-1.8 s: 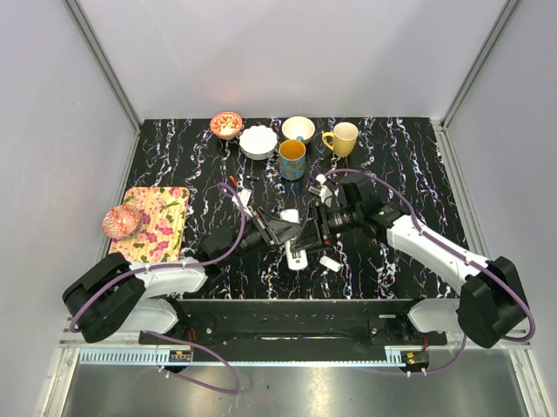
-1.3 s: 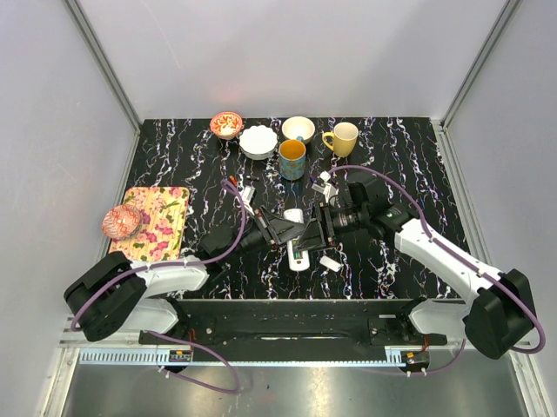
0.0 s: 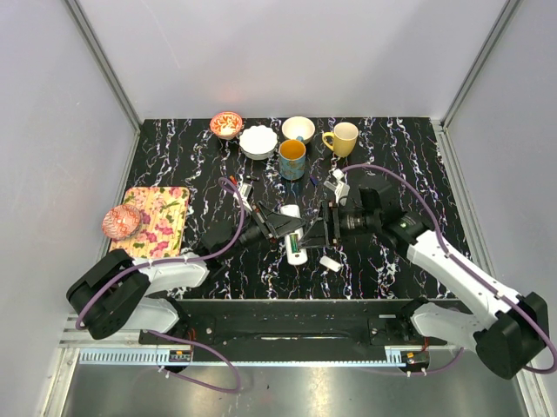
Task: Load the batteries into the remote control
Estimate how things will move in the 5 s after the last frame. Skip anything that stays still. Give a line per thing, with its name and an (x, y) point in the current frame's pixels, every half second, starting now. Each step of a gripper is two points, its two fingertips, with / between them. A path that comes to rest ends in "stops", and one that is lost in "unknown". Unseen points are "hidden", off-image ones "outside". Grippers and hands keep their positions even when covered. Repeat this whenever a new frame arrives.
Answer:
robot's right gripper: (298, 245)/(307, 244) (295, 246)/(303, 248) (291, 243)/(295, 245) (292, 245)/(294, 246) (291, 246)/(294, 247) (290, 245)/(293, 247) (291, 247)/(294, 248) (287, 246)/(293, 249) (285, 246)/(297, 252) (294, 246)/(309, 244) (300, 251)/(314, 247)

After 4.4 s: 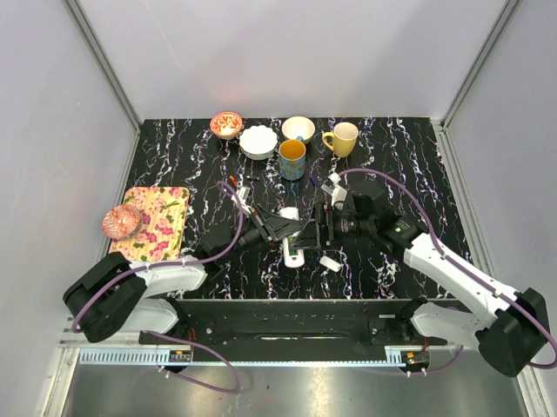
white remote control: (292, 237) (291, 237) (290, 237) (285, 234) (280, 230) (282, 231) (283, 232) (284, 232) (284, 236) (284, 240) (280, 241)
green battery: (292, 247) (291, 246) (291, 246) (287, 242) (282, 237) (283, 239) (284, 241) (285, 242) (285, 246) (286, 249) (282, 251)
robot's left gripper: (303, 224)/(304, 223) (304, 224)/(304, 222) (303, 224)/(303, 223) (291, 221)/(292, 218) (287, 216)/(288, 214) (291, 217)/(292, 216) (294, 218)/(294, 216) (295, 218)/(295, 217) (294, 223)/(294, 221) (294, 226)/(294, 225) (293, 228)/(293, 227)
robot's right gripper: (291, 246)/(305, 247) (300, 251)/(315, 246) (305, 242)/(319, 239) (299, 237)/(312, 234) (297, 236)/(318, 235) (285, 232)/(297, 238) (280, 240)/(286, 243) (282, 245)/(284, 246) (284, 252)/(286, 252) stops

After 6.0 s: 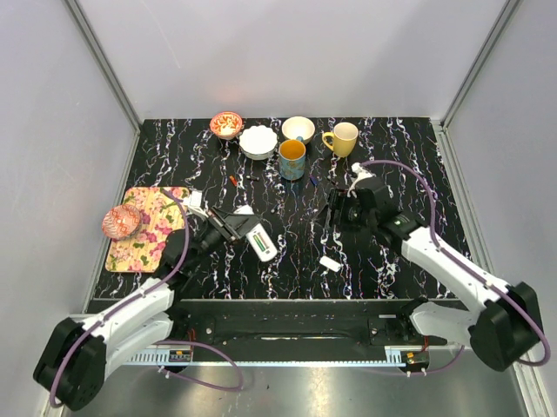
white remote control: (256, 233) (249, 244) stops
green battery: (259, 242) (252, 254) stops
robot's left gripper: (261, 217)/(261, 216) (256, 228)/(256, 227) stops
robot's right gripper: (316, 219)/(334, 221) (303, 199)/(318, 200) (287, 190)/(302, 192) (271, 202)/(284, 204) (275, 203)/(284, 204) (282, 205)/(284, 205) (312, 225)/(312, 225) (317, 226)/(317, 226) (324, 219)/(324, 219) (325, 219)/(326, 221) (324, 214)/(332, 226)

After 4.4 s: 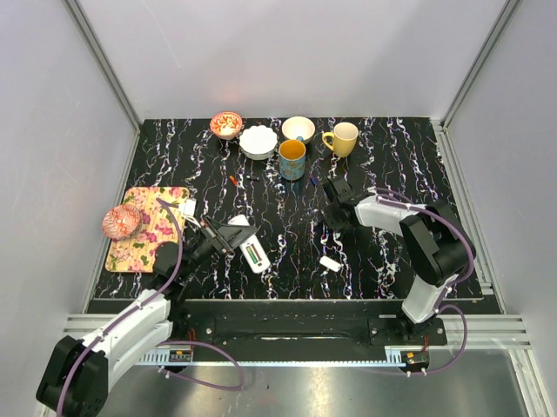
robot's right gripper: (325, 220)/(325, 220) (323, 212)/(327, 224) (313, 208)/(339, 211) (305, 220)/(328, 211) (304, 216)/(323, 207) (304, 214)/(319, 207) (305, 214)/(317, 208) (309, 215)/(320, 213) (330, 214)/(337, 224) (335, 223)/(339, 233) (334, 221)/(342, 239)

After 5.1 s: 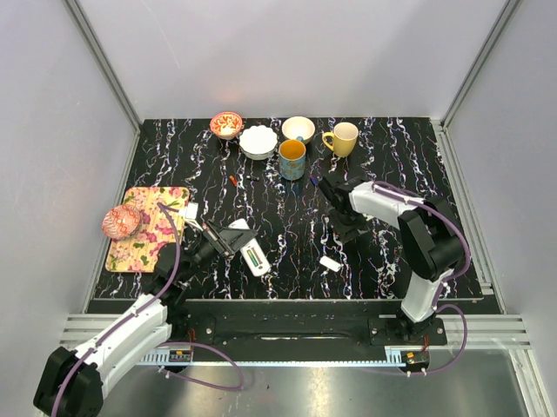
white remote control: (249, 248) (248, 247) (247, 248) (249, 248) (249, 248) (250, 248) (257, 244) (268, 236) (273, 231) stops
green battery: (252, 257) (252, 256) (251, 257) (252, 258) (252, 258) (253, 258) (260, 253) (271, 245) (276, 239) stops
robot's left gripper: (255, 231)/(256, 230) (254, 230)/(255, 230) (253, 231)/(254, 231) (255, 232)/(256, 232) (255, 232)/(256, 231) (255, 232)/(256, 232) (260, 232)/(261, 231) (275, 220)/(275, 218) (279, 216)/(279, 214) stops
robot's right gripper: (334, 223)/(344, 240) (323, 204)/(340, 205) (323, 224)/(334, 219) (326, 228)/(334, 224) (327, 229)/(336, 225) (333, 229)/(333, 229) (318, 211)/(318, 211) (285, 225)/(285, 225) (278, 220)/(278, 220) (277, 222)/(277, 222) (280, 229)/(280, 229)

